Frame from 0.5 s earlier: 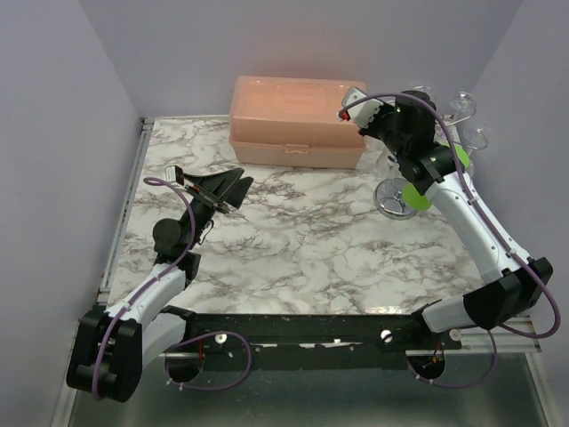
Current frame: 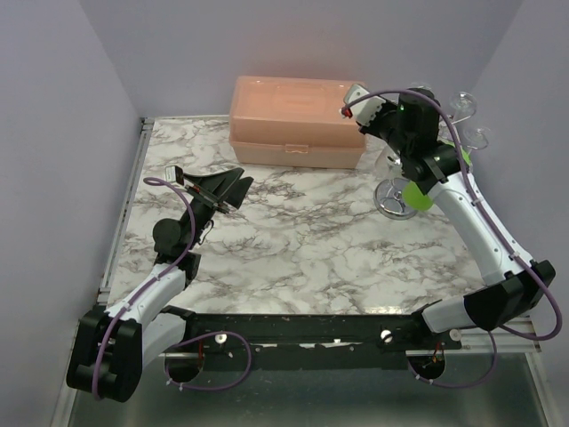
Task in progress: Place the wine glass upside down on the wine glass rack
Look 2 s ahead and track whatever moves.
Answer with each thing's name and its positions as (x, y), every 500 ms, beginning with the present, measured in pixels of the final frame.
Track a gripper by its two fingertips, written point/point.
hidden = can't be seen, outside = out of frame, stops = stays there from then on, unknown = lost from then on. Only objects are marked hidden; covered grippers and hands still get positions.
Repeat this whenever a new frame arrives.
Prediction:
robot's left gripper: (250, 176)/(241, 168) (236, 157)/(240, 150) (175, 152)/(207, 150) (166, 160)/(201, 158) (170, 163)/(203, 160)
robot's right gripper: (378, 111)/(383, 104) (368, 105)/(385, 89) (357, 123)/(389, 105) (370, 116)/(407, 104) (376, 123)/(415, 108)

